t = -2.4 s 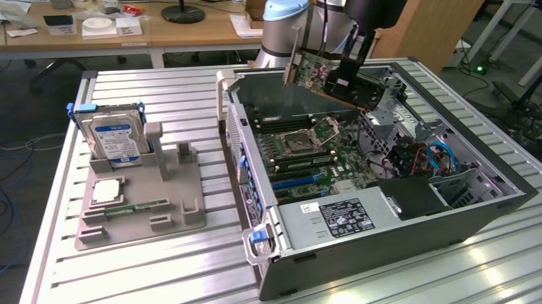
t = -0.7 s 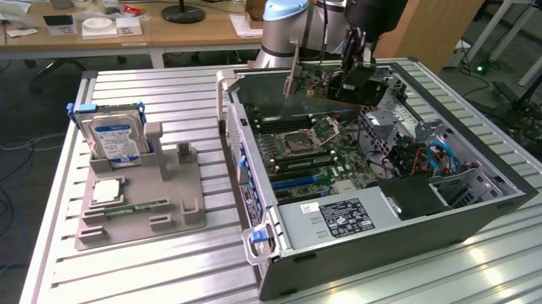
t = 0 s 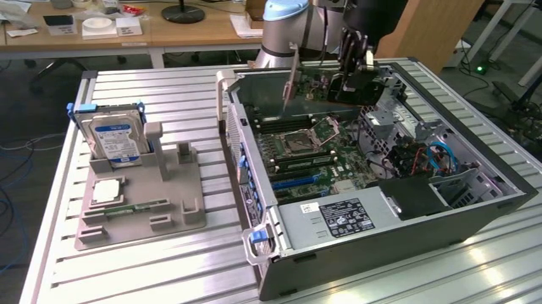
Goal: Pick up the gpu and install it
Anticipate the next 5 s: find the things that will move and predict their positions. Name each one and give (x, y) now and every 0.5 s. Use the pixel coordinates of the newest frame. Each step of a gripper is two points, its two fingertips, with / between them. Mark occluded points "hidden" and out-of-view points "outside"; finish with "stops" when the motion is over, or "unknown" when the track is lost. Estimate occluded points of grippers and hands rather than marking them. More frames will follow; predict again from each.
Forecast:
graphics card: (335, 86) (335, 87) (335, 89) (335, 92) (334, 97) (333, 100) (332, 102) stops
gripper: (339, 94)/(341, 101) (340, 94)/(342, 101) (339, 95)/(342, 102) (338, 98)/(342, 105) (337, 102)/(341, 108) (336, 103)/(339, 110) (335, 106)/(339, 113) stops

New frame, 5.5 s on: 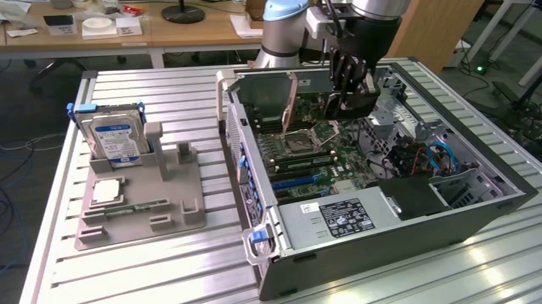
graphics card: (330, 106) (329, 107) (328, 107) (327, 108) (327, 108) (327, 109) (327, 112) (327, 117) (328, 122) (326, 126) (326, 127)
gripper: (334, 110)/(338, 117) (334, 110)/(338, 117) (332, 111)/(336, 118) (331, 111)/(335, 118) (331, 111)/(335, 118) (331, 111)/(335, 118) (330, 113)/(334, 120) (330, 119)/(334, 126) (332, 125)/(336, 132) (331, 128)/(335, 136) (330, 130)/(334, 137)

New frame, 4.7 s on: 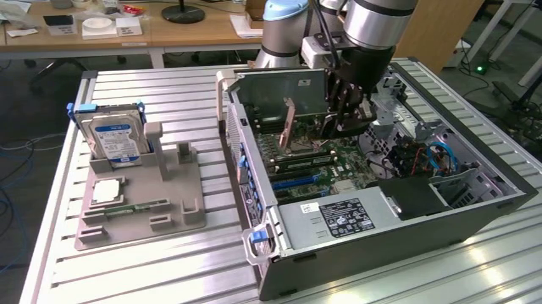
graphics card: (326, 127) (326, 127) (326, 127) (326, 127) (326, 127) (326, 127) (326, 127) (325, 127) (324, 130) (323, 134) (321, 138)
gripper: (330, 129)/(334, 137) (330, 130)/(334, 137) (330, 130)/(334, 137) (330, 130)/(334, 137) (330, 130)/(334, 137) (330, 130)/(334, 137) (329, 129)/(333, 137) (328, 129)/(332, 137) (327, 132)/(331, 139) (327, 134)/(331, 141) (328, 140)/(331, 148)

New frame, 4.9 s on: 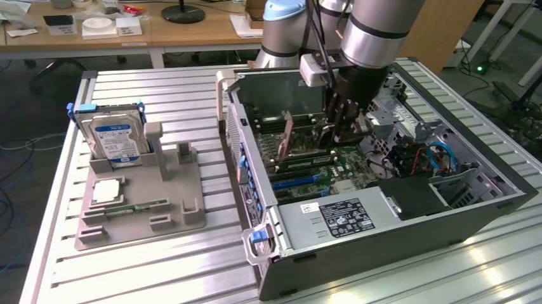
graphics card: (322, 138) (319, 140) (317, 142) (315, 145) (312, 147) (308, 149) (304, 153) (301, 156) (299, 159) (297, 161) (295, 162)
gripper: (327, 138)/(331, 146) (325, 142)/(329, 150) (325, 146)/(328, 153) (319, 149)/(323, 157) (317, 151)/(320, 159) (313, 154)/(317, 162) (309, 157)/(312, 165) (307, 161)/(310, 168) (305, 163)/(308, 170) stops

